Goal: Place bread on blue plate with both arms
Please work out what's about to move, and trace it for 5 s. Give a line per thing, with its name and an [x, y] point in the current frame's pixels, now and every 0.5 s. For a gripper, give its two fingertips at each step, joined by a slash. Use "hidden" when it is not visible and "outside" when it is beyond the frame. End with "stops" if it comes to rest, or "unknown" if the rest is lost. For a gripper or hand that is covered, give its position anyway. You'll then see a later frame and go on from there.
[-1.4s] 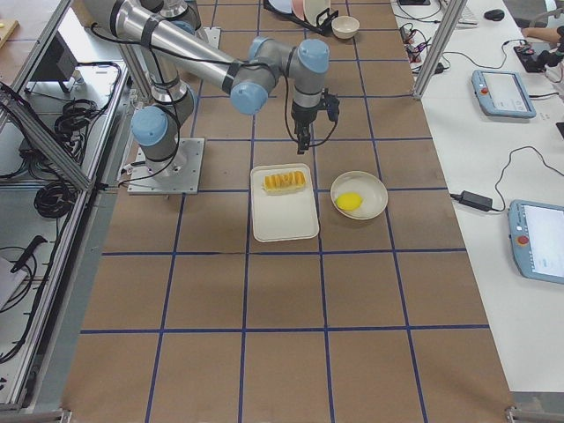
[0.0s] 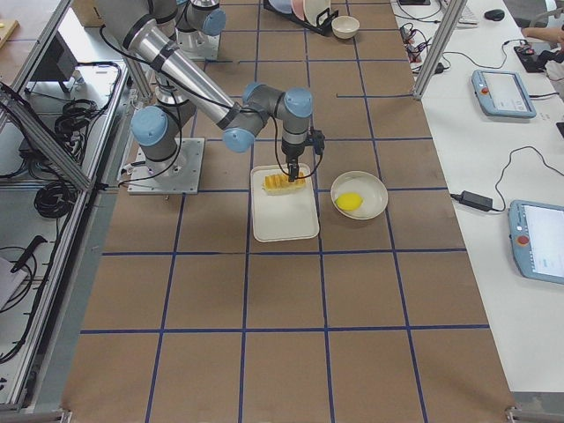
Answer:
ridged yellow bread: [285, 182] [285, 182] [285, 182] [284, 180] [288, 160] [296, 124] [303, 88] [303, 75] [299, 73] stops
blue plate: [281, 2] [281, 2] [281, 2] [281, 2] hidden hidden hidden hidden hidden [302, 38] [303, 59]
right gripper: [293, 182]/[292, 176] [291, 184]/[291, 178] [290, 186]/[290, 179] [289, 184]/[289, 178] [292, 163]/[292, 158] [299, 126]/[299, 122] [306, 90]/[306, 86] [306, 76]/[306, 72] [301, 75]/[302, 70] stops
left gripper: outside outside outside outside outside outside outside outside outside [301, 25]/[303, 22] [302, 45]/[304, 42]

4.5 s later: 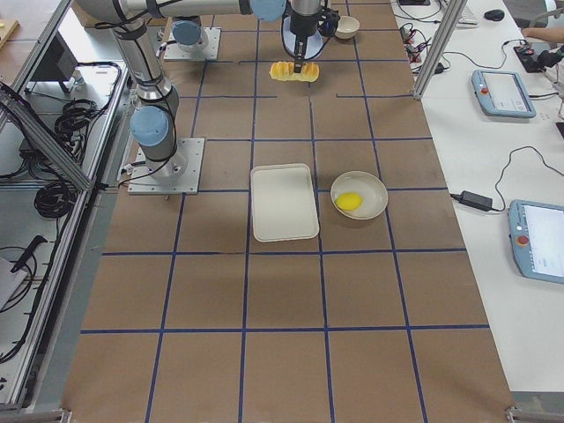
ridged yellow bread: [294, 71] [294, 71] [294, 71] [294, 71] [294, 64] [293, 64] [293, 68] [297, 72] [299, 75] [299, 78] [299, 82]
blue plate: [302, 37] [303, 57] [302, 75] [297, 85] stops
right gripper: [297, 73]/[298, 69] [297, 73]/[298, 69] [297, 73]/[298, 69] [297, 72]/[298, 68] [297, 66]/[297, 61] [296, 66]/[296, 62] [295, 70]/[296, 65] [299, 73]/[300, 69] [301, 76]/[301, 72] [305, 74]/[305, 70] [311, 71]/[311, 66]
left gripper: [301, 24]/[303, 21] [302, 44]/[304, 41] [301, 62]/[303, 59] [298, 72]/[298, 69] [299, 56]/[299, 52] [300, 47]/[300, 43] [301, 42]/[301, 38] [304, 42]/[304, 38] [306, 42]/[306, 38] outside outside

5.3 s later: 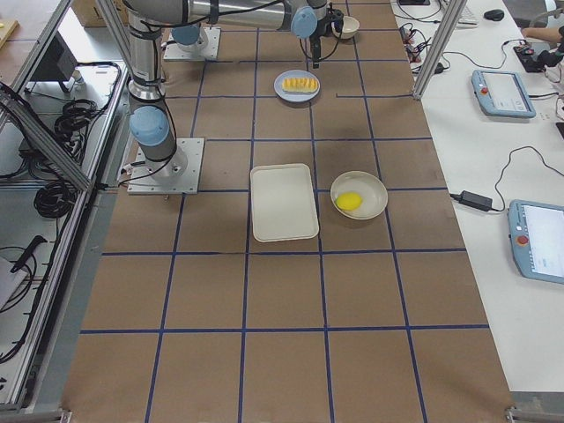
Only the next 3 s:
right gripper: [316, 69]/[316, 63] [317, 69]/[317, 64] [318, 69]/[318, 64] [318, 70]/[318, 65] [310, 72]/[310, 67] [303, 74]/[303, 69] [297, 76]/[297, 71]

